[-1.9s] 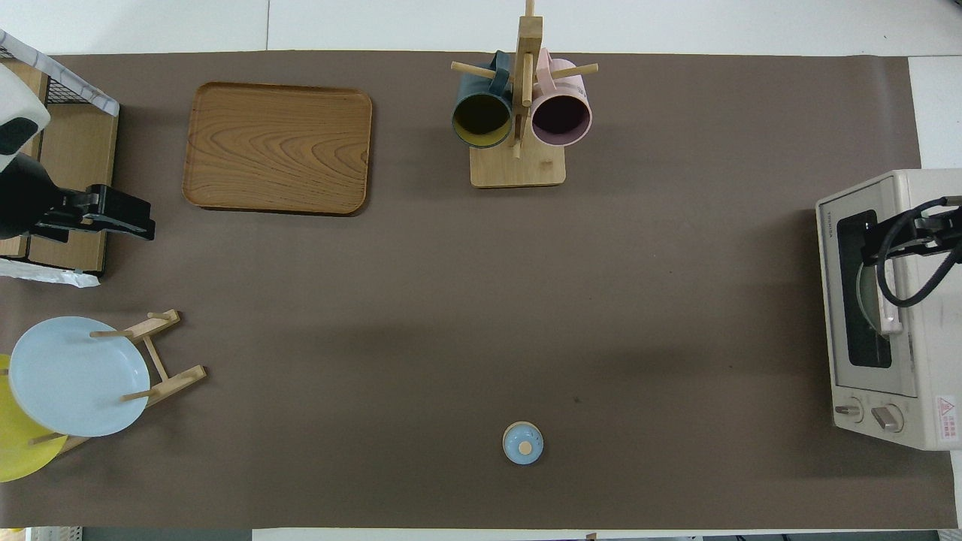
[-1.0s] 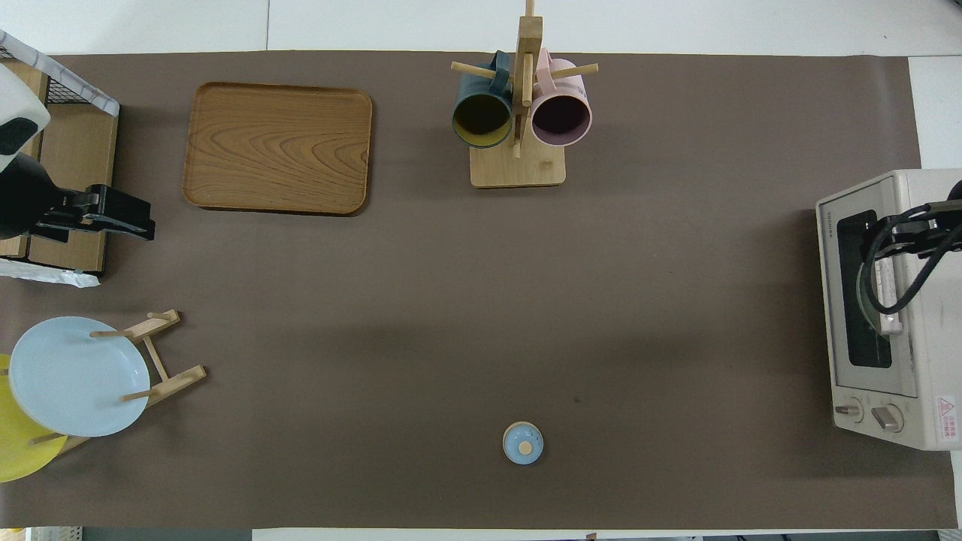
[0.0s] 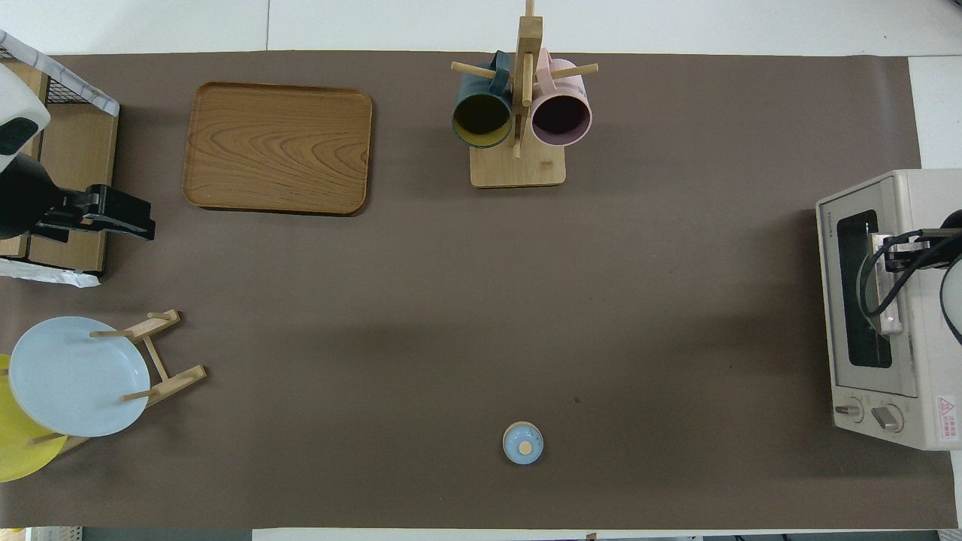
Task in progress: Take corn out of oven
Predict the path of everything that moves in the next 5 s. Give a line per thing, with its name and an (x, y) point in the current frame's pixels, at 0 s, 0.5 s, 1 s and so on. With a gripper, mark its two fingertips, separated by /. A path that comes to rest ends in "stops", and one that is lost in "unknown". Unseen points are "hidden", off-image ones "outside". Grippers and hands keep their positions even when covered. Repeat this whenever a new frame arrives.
toaster oven door: (867, 284) (867, 284) (863, 285) (841, 286) (812, 288) (796, 291) (783, 293) stops
robot's right gripper: (894, 262)/(893, 262) (889, 274)/(888, 274) (880, 274)/(880, 274) (845, 274)/(844, 274) (776, 274)/(776, 274) (744, 271)/(744, 271) (721, 274)/(720, 274) (719, 257)/(714, 257) (762, 262)/(753, 262) (812, 280)/(792, 278) (803, 282)/(781, 280)

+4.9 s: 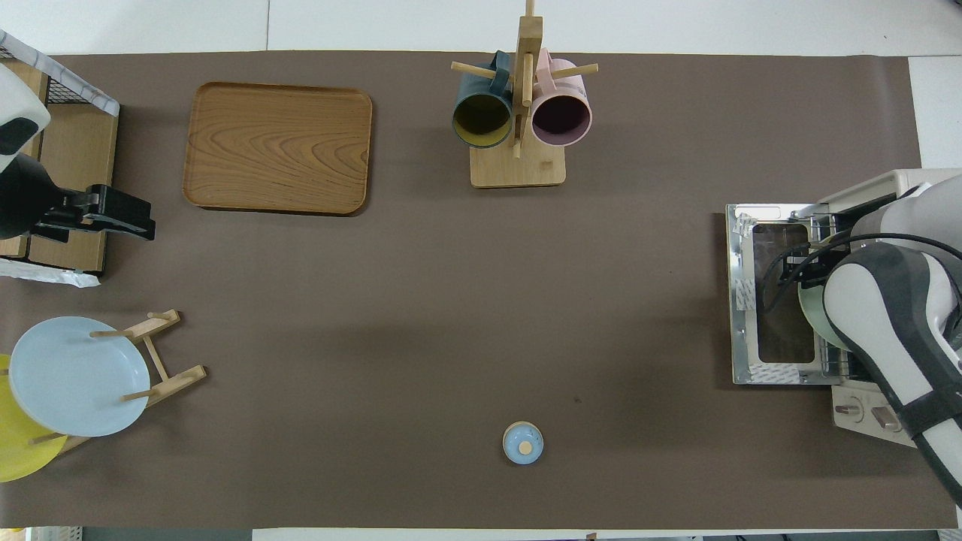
toaster oven door: (779, 293) (779, 293) (779, 293) (779, 293) (779, 293) (779, 293) (779, 293) (779, 293) (779, 293) (783, 292) (804, 290)
light green plate: (857, 293) (850, 293) hidden hidden hidden (520, 293) stops
yellow corn cob: hidden (839, 289) hidden hidden hidden (546, 293) (522, 293) stops
robot's left gripper: (145, 227)/(63, 231) (145, 227)/(63, 231) (145, 227)/(63, 231) (145, 227)/(63, 231) (145, 227)/(63, 231) (145, 227)/(63, 230) (145, 226)/(64, 229) (235, 244)/(160, 238) (413, 294)/(348, 280) (511, 304)/(454, 294) (533, 279)/(480, 272)
robot's right gripper: (803, 281)/(781, 279) (791, 289)/(789, 289) (754, 283)/(752, 283) (616, 268)/(614, 268) (495, 276)/(493, 276) (475, 280)/(469, 279) (546, 247)/(537, 246) (660, 260)/(659, 260) (714, 271)/(713, 271) (724, 275)/(724, 275) (805, 267)/(804, 267)

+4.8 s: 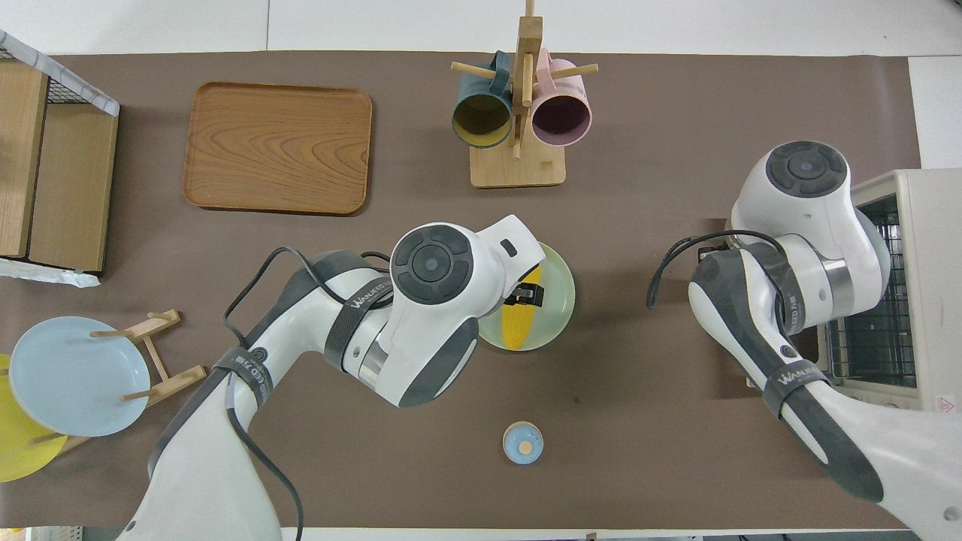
toaster oven door: (786, 292) (828, 288) (867, 284) stops
yellow corn cob: (522, 293) (522, 293) (522, 293) (506, 283) (448, 248) (298, 177) (282, 139) stops
robot's left gripper: (528, 284)/(473, 277) (537, 282)/(484, 274) (548, 297)/(496, 288) (536, 294)/(506, 289) (459, 239)/(426, 239) (300, 173)/(268, 176) (295, 139)/(266, 144) (295, 134)/(267, 138) (296, 130)/(247, 134) (213, 132)/(151, 140) (109, 202)/(24, 209)
robot's right gripper: (751, 272)/(750, 272) (880, 274)/(879, 274) (920, 269)/(917, 269) (919, 267)/(884, 269) (951, 264)/(866, 268) (946, 262)/(861, 267) (950, 256)/(864, 262) stops

